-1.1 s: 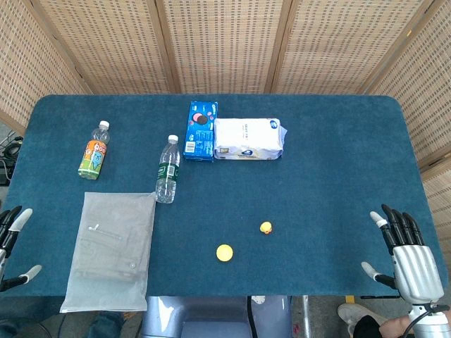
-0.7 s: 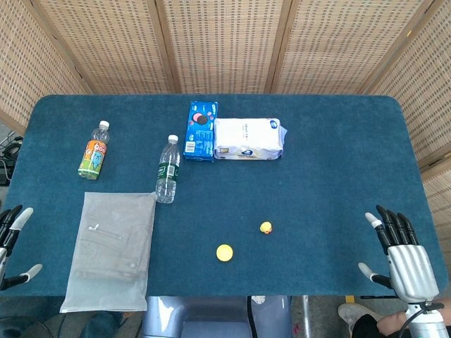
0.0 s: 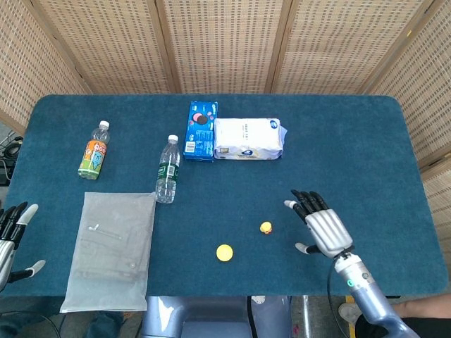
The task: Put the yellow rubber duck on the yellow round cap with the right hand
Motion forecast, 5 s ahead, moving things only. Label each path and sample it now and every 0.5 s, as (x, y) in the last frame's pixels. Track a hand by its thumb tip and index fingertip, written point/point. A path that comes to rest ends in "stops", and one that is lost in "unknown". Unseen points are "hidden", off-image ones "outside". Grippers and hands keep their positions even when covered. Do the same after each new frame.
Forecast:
yellow rubber duck: (266, 227) (266, 227) (266, 227) (266, 228) (263, 229) (248, 238) (226, 252) stops
right robot hand: (297, 245)/(285, 202) (273, 239)/(266, 214) (268, 236)/(264, 219) (267, 234)/(265, 221) (265, 235)/(263, 223) (251, 244)/(247, 231) (230, 259)/(223, 246) (229, 259)/(216, 241) (233, 259)/(207, 224) (268, 241)/(249, 202) (311, 234)/(300, 188)

